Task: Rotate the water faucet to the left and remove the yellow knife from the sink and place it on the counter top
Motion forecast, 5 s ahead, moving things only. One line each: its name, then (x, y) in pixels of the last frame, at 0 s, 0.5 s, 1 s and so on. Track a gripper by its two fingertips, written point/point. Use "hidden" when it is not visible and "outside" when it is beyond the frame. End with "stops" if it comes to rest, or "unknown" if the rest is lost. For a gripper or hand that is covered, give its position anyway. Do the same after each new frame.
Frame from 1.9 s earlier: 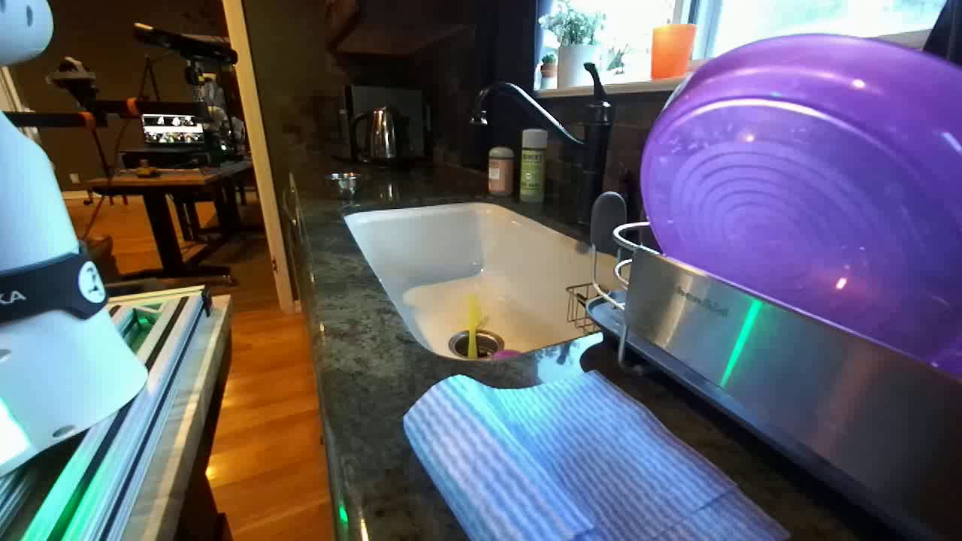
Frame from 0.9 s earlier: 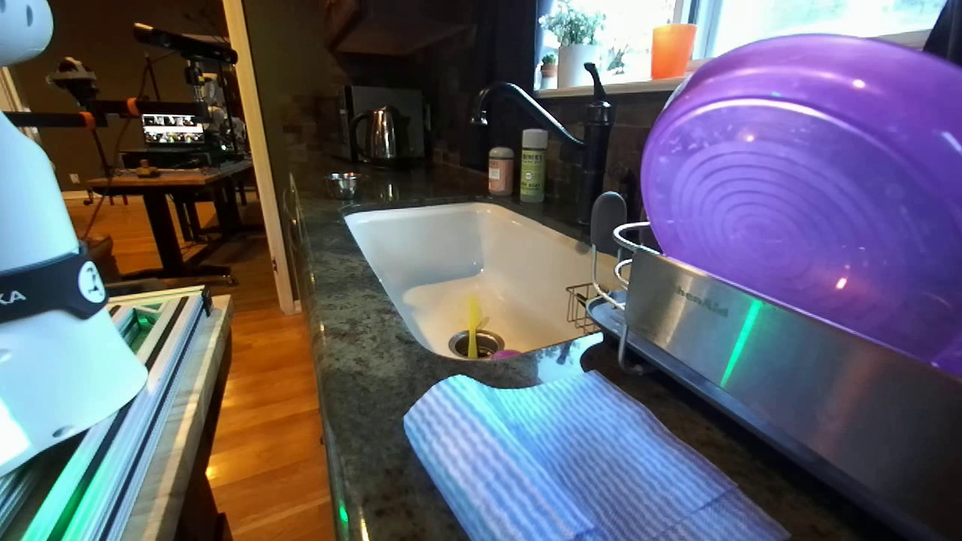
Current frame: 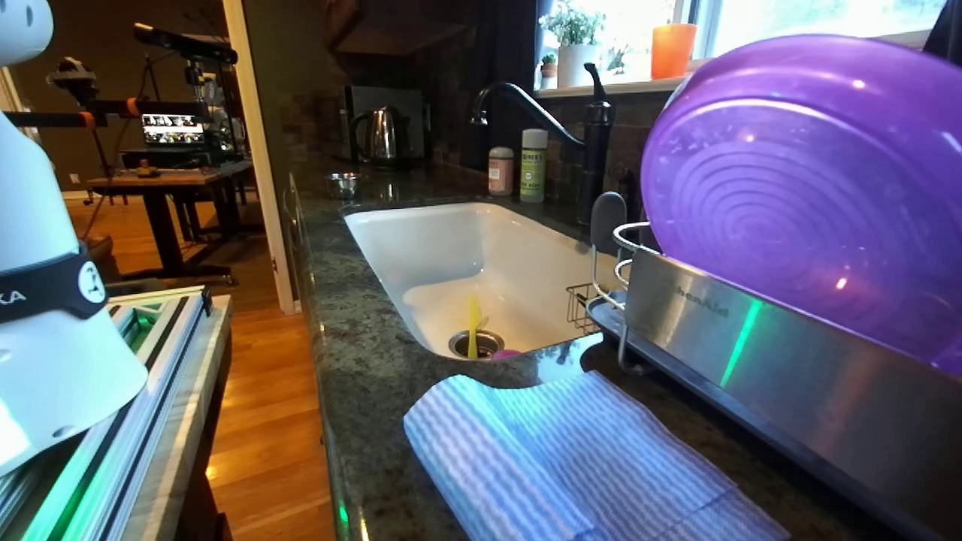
gripper: outside outside outside outside outside outside (590, 10)/(542, 2) (538, 46)/(500, 34) (520, 58)/(487, 43) (516, 56)/(483, 51) (521, 52)/(491, 54)

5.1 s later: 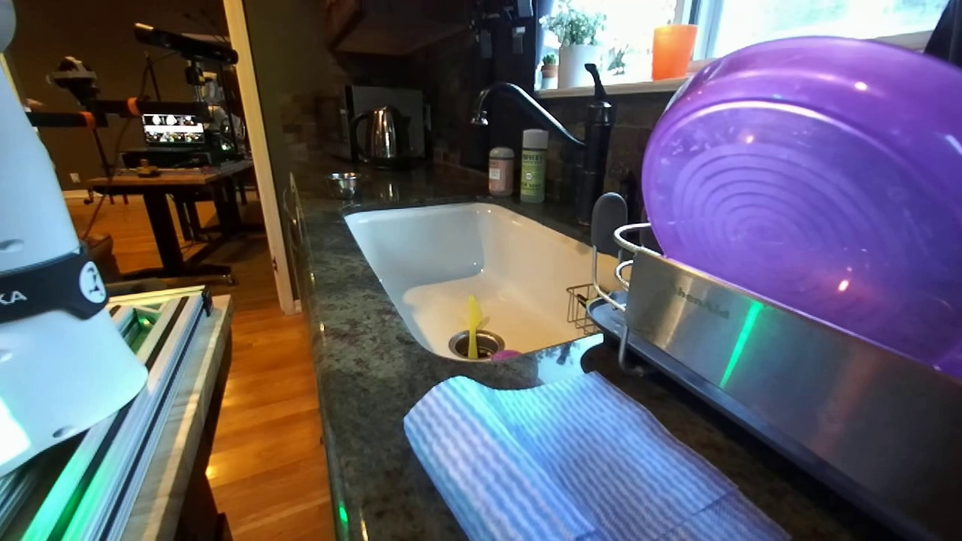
gripper: (518, 54)/(489, 57) (514, 75)/(488, 77) (514, 88)/(488, 88) (521, 95)/(495, 94) (523, 93)/(493, 90) (521, 90)/(493, 87) (530, 78)/(502, 77) (524, 58)/(501, 63) (517, 67)/(498, 74) (508, 86)/(490, 93) (505, 100)/(487, 101)

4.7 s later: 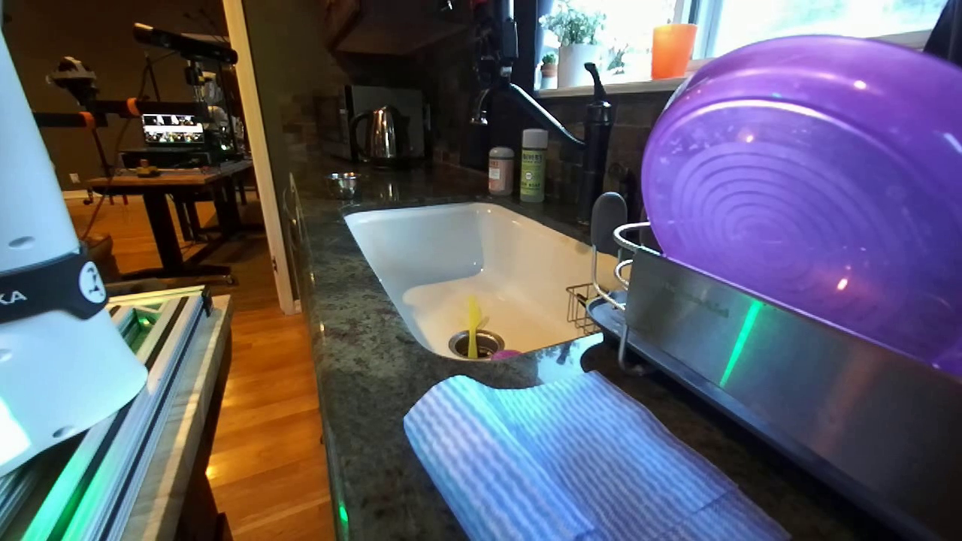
gripper: (506, 91)/(489, 95) (506, 104)/(488, 103) (505, 105)/(482, 103) (505, 110)/(481, 107) (512, 94)/(486, 93) (488, 87)/(460, 90) (481, 109)/(454, 111) (471, 143)/(444, 141) (461, 201)/(432, 195) (464, 197)/(434, 191) (444, 244)/(412, 234)

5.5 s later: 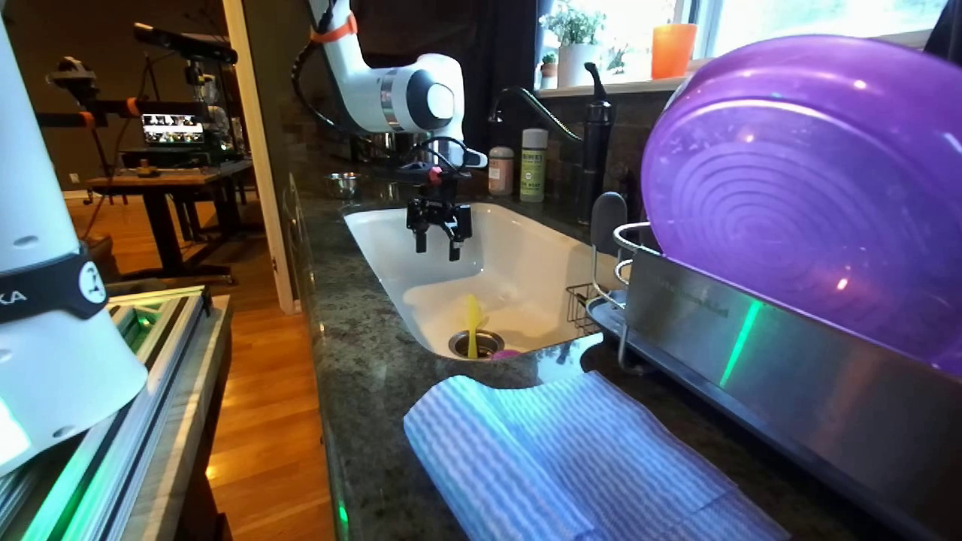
yellow plastic knife: (473, 328) (473, 328) (473, 328) (473, 328) (473, 328) (473, 328) (473, 328) (473, 328) (472, 327) (471, 310) (472, 280)
gripper: (455, 259)/(424, 252) (463, 266)/(432, 262) (482, 270)/(449, 269) (479, 280)/(446, 279) (485, 288)/(453, 288) (486, 294)/(456, 295) (487, 302)/(464, 303) (487, 306)/(469, 307) (484, 307)/(475, 308) (487, 283)/(486, 283) (479, 250)/(478, 251)

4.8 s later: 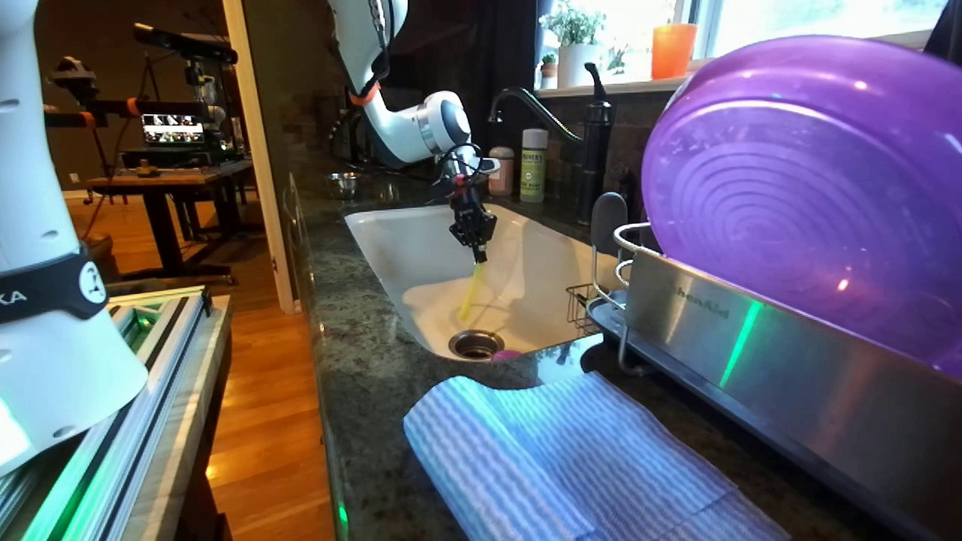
yellow plastic knife: (471, 290) (475, 264) (480, 238) (457, 215) (445, 197) (446, 189) (455, 161) (440, 148) (412, 153) (408, 151) (412, 167)
gripper: (484, 260)/(483, 260) (479, 238)/(478, 238) (489, 206)/(488, 206) (462, 183)/(461, 183) (447, 161)/(446, 161) (447, 162)/(446, 162) (464, 128)/(463, 127) (442, 124)/(441, 123) (421, 131)/(420, 130) (417, 133)/(416, 132) (423, 151)/(423, 150)

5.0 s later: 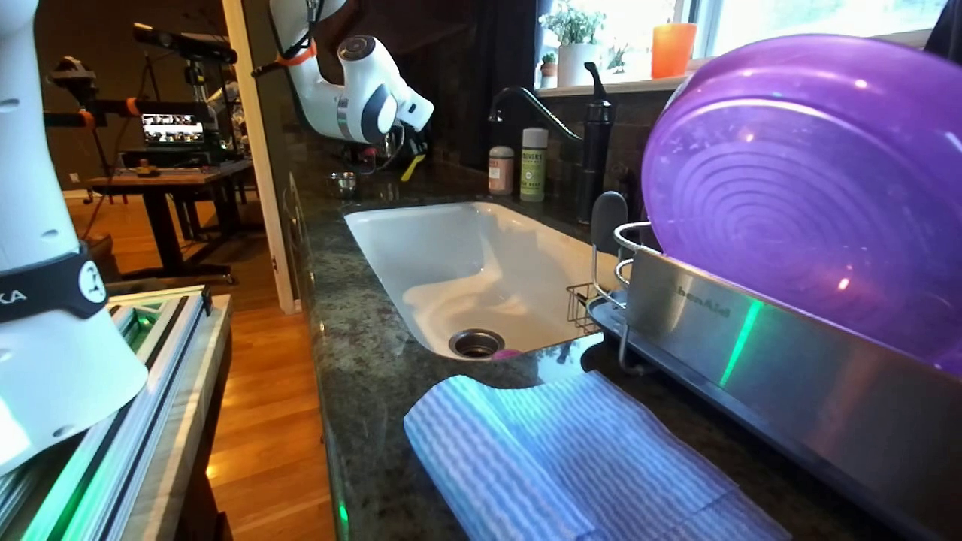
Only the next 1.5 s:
yellow plastic knife: (412, 167) (409, 177) (407, 189) (407, 189)
gripper: (423, 151)/(423, 150) (422, 164)/(421, 162) (423, 176)/(421, 163) (431, 155)/(418, 134)

